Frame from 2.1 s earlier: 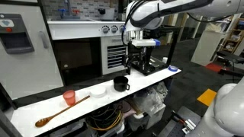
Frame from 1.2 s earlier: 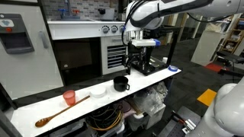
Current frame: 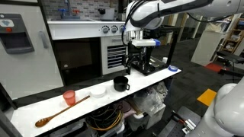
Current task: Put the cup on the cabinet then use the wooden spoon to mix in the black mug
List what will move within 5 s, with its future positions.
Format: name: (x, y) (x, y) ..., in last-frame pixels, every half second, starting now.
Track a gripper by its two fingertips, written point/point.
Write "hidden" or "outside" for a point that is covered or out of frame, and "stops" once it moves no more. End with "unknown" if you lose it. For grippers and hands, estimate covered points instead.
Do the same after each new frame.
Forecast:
gripper: (140, 70)/(128, 73) (140, 70)/(128, 73) (131, 67)/(121, 70) (112, 67)/(105, 73) (96, 72)/(92, 80) (91, 73)/(87, 82) (89, 74)/(85, 82) (82, 79)/(80, 88) (76, 85)/(75, 94) (72, 88)/(73, 97) (69, 90)/(70, 99)

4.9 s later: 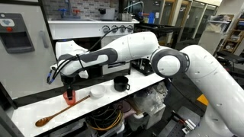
red plastic cup: (69, 98) (69, 98) (69, 98) (69, 98) (70, 98) (71, 99) (74, 97) (78, 92) (79, 85) (78, 78) (80, 69)
gripper: (70, 90)/(71, 99) (69, 91)/(70, 100) (70, 93)/(71, 101) (72, 95)/(73, 103) (73, 98)/(74, 104) (73, 100)/(74, 102) (74, 98)/(74, 98) (79, 92)/(79, 92) (80, 88)/(80, 88) (77, 79)/(77, 80) (78, 70)/(78, 71)

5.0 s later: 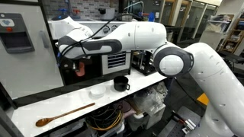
red plastic cup: (80, 69) (82, 66) (82, 69) (83, 72) (84, 74) (85, 73) (86, 73) stops
gripper: (78, 70)/(78, 71) (81, 67)/(81, 68) (81, 70)/(81, 71) (81, 74)/(81, 74) (84, 74)/(84, 75) (85, 74)/(85, 74) (86, 74)/(86, 74) stops

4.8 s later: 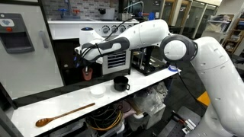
gripper: (87, 74)/(87, 75) (87, 74)/(87, 75) (87, 73)/(87, 76) (88, 71)/(87, 77) (86, 70)/(86, 77) (83, 69)/(83, 77) (79, 73)/(80, 83) (74, 79)/(75, 89) (70, 91)/(73, 100) (65, 98)/(68, 108) (65, 102)/(67, 112)

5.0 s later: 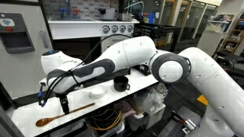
gripper: (65, 102)/(67, 112) (68, 105)/(70, 115) (70, 107)/(72, 117) (73, 106)/(75, 116) (73, 105)/(75, 115) (74, 104)/(76, 114) (74, 104)/(76, 114) (74, 104)/(76, 114) (74, 105)/(76, 114) (75, 109)/(76, 112) (76, 109)/(76, 111)

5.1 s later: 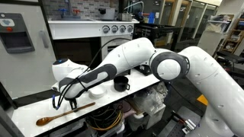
wooden spoon: (63, 114) (64, 102) (76, 91) (89, 79) (100, 78) (111, 77) (121, 74) (131, 70) (141, 65) (145, 63) (145, 63)
gripper: (76, 109)/(76, 110) (77, 97)/(77, 99) (86, 88)/(86, 90) (98, 74)/(99, 75) (111, 64)/(112, 65) (120, 68)/(120, 69) (127, 73)/(128, 74) (141, 66)/(142, 67) (148, 59)/(149, 60) stops

